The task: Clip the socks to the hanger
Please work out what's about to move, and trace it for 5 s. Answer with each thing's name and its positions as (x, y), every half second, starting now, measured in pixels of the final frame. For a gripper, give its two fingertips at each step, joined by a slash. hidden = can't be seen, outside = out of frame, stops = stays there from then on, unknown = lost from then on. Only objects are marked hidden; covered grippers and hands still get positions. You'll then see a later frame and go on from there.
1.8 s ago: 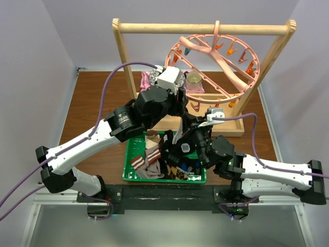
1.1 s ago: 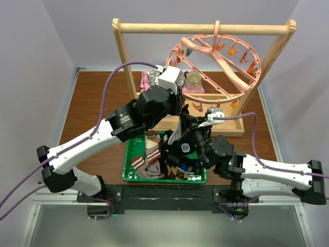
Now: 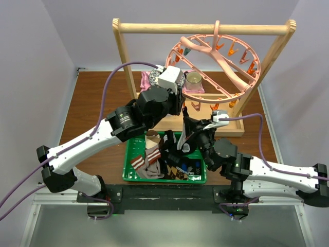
white sock with black stripes: (182, 131) (181, 132) (181, 132) (183, 131) (183, 131) (181, 130) (177, 128) (175, 124) (183, 105) (177, 102) (177, 105)
robot's left gripper: (179, 95)/(184, 97) (177, 95)/(183, 97) (178, 95)/(183, 97) (179, 96)/(184, 98) (179, 96)/(184, 98) (179, 96)/(184, 98) (178, 96)/(186, 100) (171, 93)/(191, 102) (163, 91)/(184, 98) (157, 86)/(179, 92) (150, 84)/(172, 89)
robot's right gripper: (185, 117)/(185, 117) (183, 118)/(183, 118) (184, 116)/(184, 116) (187, 115)/(187, 115) (187, 115)/(187, 115) (184, 113)/(184, 113) (182, 113)/(182, 113) (177, 113)/(177, 113) (161, 113)/(171, 111) (188, 113)/(200, 112) (203, 109)/(216, 109)

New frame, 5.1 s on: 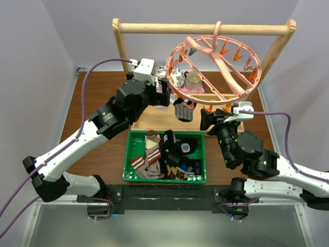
pink round clip hanger: (214, 68) (214, 68) (210, 68) (206, 66) (209, 65) (216, 66) (218, 65) (220, 56) (220, 61) (221, 67) (221, 67)
white sock with black stripes: (181, 104) (174, 107) (173, 94) (168, 88) (167, 87) (174, 90) (178, 100) (179, 77) (182, 97) (177, 98) (182, 106)
robot's left gripper: (148, 84)/(170, 89) (148, 84)/(169, 90) (177, 99)/(191, 109) (173, 96)/(187, 106) (178, 95)/(191, 104) (183, 97)/(197, 105) (190, 101)/(204, 109) (173, 93)/(192, 95) (168, 90)/(187, 92) (166, 91)/(184, 95) (174, 94)/(189, 102)
robot's right gripper: (202, 108)/(216, 108) (202, 103)/(206, 103) (187, 105)/(191, 104) (182, 101)/(186, 101) (180, 100)/(185, 99) (187, 103)/(196, 102) (196, 108)/(206, 107) (203, 114)/(213, 111) (204, 114)/(213, 112) (199, 117)/(209, 114) (211, 116)/(218, 114)

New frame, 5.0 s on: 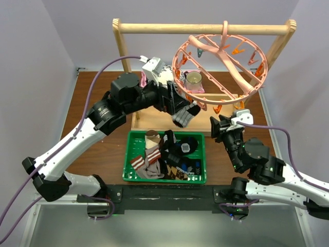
pink round clip hanger: (221, 67) (221, 67) (220, 67) (219, 67) (220, 67) (219, 67) (217, 66) (214, 62) (214, 66) (214, 69) (215, 69)
white sock with black stripes: (182, 106) (183, 108) (184, 112) (186, 119) (191, 119) (190, 118) (189, 117) (173, 101) (171, 94) (169, 90) (166, 90)
robot's left gripper: (174, 94)/(189, 102) (180, 102)/(191, 113) (183, 104)/(194, 113) (187, 103)/(198, 110) (185, 99)/(197, 106) (184, 98)/(196, 106) (180, 95)/(192, 103) (179, 94)/(191, 102) (171, 96)/(183, 102) (177, 97)/(190, 102) (184, 94)/(196, 99)
robot's right gripper: (211, 116)/(218, 114) (214, 113)/(216, 113) (205, 114)/(205, 114) (188, 117)/(201, 112) (229, 115)/(245, 115) (217, 111)/(235, 110) (229, 105)/(231, 105) (202, 104)/(202, 104) (178, 97)/(178, 97) (188, 100)/(188, 100) (188, 100)/(188, 100)

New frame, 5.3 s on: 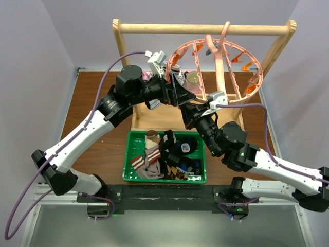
pink round clip hanger: (215, 69) (215, 67) (215, 65) (217, 66) (219, 67) (220, 68) (218, 64) stops
white sock with black stripes: (163, 90) (168, 80) (173, 74) (178, 76) (182, 78) (180, 79) (183, 76) (179, 74) (183, 72) (182, 76) (180, 77)
robot's left gripper: (183, 92)/(195, 96) (187, 88)/(196, 90) (187, 88)/(195, 89) (185, 88)/(193, 89) (183, 88)/(193, 89) (182, 86)/(194, 87) (181, 85)/(193, 87) (180, 85)/(192, 86) (177, 83)/(189, 85) (176, 95)/(189, 98) (187, 92)/(200, 96)
robot's right gripper: (178, 103)/(179, 102) (172, 103)/(181, 99) (186, 116)/(199, 111) (185, 112)/(201, 107) (180, 104)/(192, 100) (188, 99)/(191, 98) (181, 102)/(196, 97) (188, 97)/(192, 96) (189, 96)/(190, 96) (187, 95)/(187, 95) (187, 95)/(187, 95)

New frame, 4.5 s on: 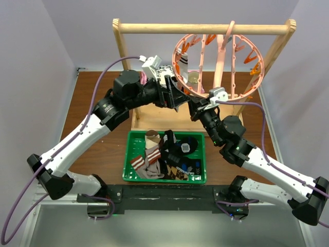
white sock with black stripes: (181, 77) (180, 77) (179, 73) (180, 78) (182, 72) (183, 75) (186, 72) (188, 72) (186, 72) stops
robot's left gripper: (176, 95)/(189, 98) (187, 92)/(200, 96) (191, 91)/(200, 94) (194, 94)/(198, 95) (192, 93)/(196, 94) (187, 91)/(190, 92) (182, 89)/(185, 91) (182, 89)/(185, 91) (182, 90)/(186, 93) stops
robot's right gripper: (187, 95)/(187, 95) (187, 95)/(187, 95) (188, 96)/(188, 95) (188, 98)/(188, 98) (186, 104)/(193, 100) (194, 118)/(199, 116) (185, 129)/(192, 126) (171, 142)/(180, 139) (167, 140)/(176, 137) (167, 139)/(172, 138) (178, 135)/(178, 135)

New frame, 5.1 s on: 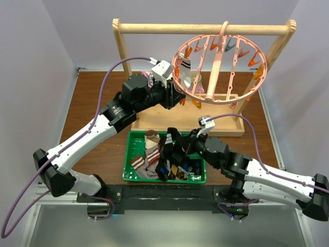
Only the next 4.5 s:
black sock with blue markings: (167, 155) (162, 162) (157, 173) (157, 177) (157, 183) (157, 183) (157, 183) (157, 182) (160, 173) (164, 159)
robot's right gripper: (179, 137)/(179, 137) (167, 148)/(167, 148) (174, 150)/(174, 150) (192, 145)/(197, 144) (166, 166)/(176, 152) (142, 191)/(146, 173) (139, 185)/(141, 169) (143, 183)/(145, 169) (145, 175)/(145, 175) (155, 154)/(155, 154)

